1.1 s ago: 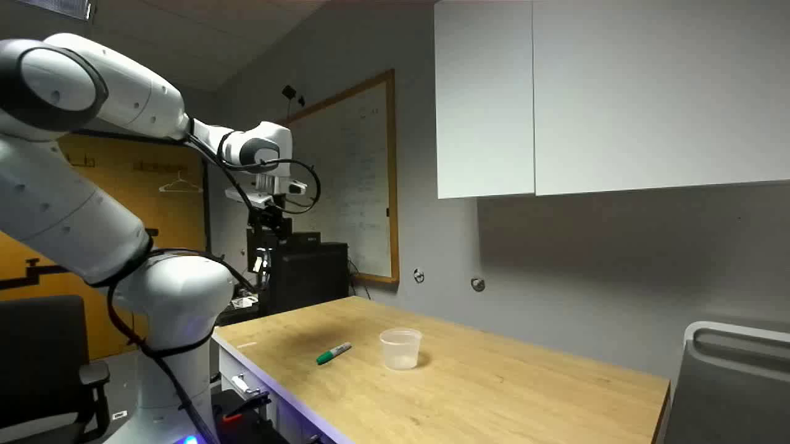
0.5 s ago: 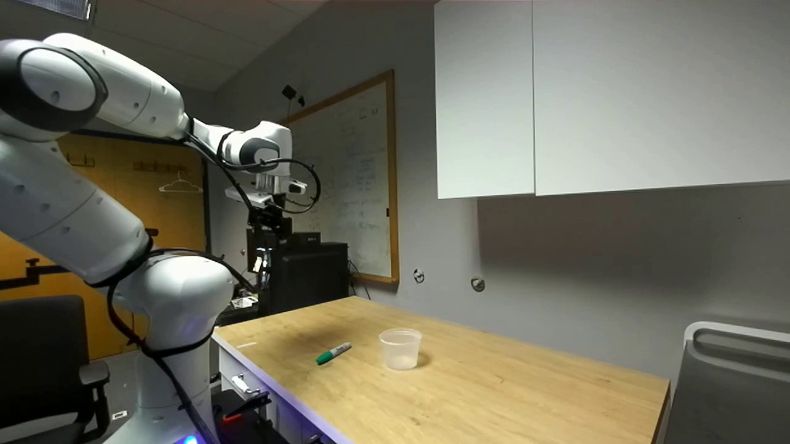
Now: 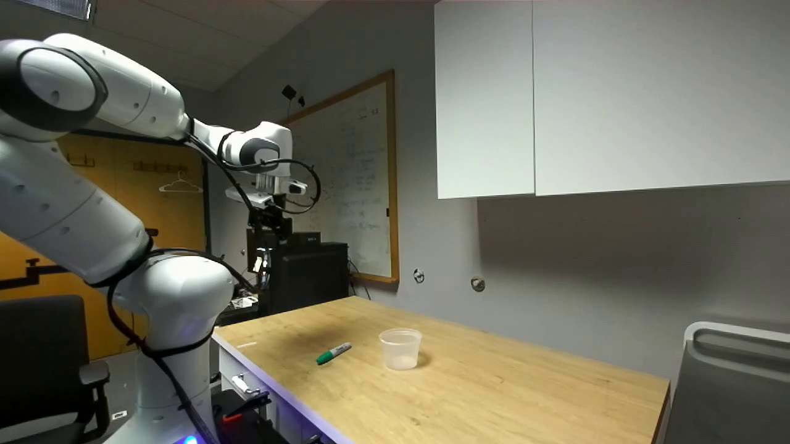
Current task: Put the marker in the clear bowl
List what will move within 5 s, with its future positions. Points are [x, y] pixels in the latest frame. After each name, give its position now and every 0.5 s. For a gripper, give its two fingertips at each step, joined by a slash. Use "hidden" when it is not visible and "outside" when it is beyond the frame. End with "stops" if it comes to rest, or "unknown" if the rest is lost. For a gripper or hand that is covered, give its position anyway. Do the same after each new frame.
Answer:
gripper: [279, 250]/[258, 242] [291, 258]/[272, 249] [321, 280]/[304, 269] [341, 315]/[324, 305] [342, 339]/[324, 327] [344, 353]/[325, 340] [344, 353]/[332, 345] [342, 348]/[339, 345] [342, 345]/[342, 345] [347, 346]/[337, 339] [349, 350]/[330, 338]

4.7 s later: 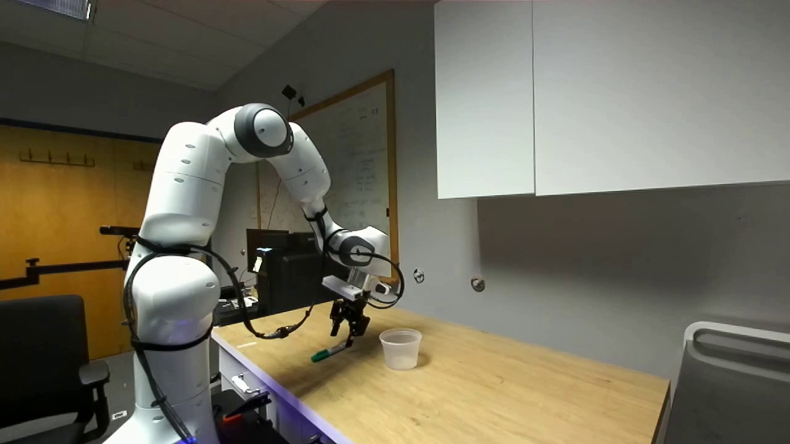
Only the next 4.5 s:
green marker: [330, 352] [330, 352] [330, 352] [330, 352] [336, 326] [344, 299] [375, 289] [402, 290] [411, 309] [405, 316]
gripper: [348, 347]/[334, 337] [348, 353]/[329, 340] [344, 355]/[332, 347] [341, 354]/[335, 350] [343, 342]/[337, 338] [354, 300]/[350, 297] [385, 281]/[382, 277] [415, 288]/[414, 283] [420, 313]/[422, 308] [410, 317]/[413, 312]

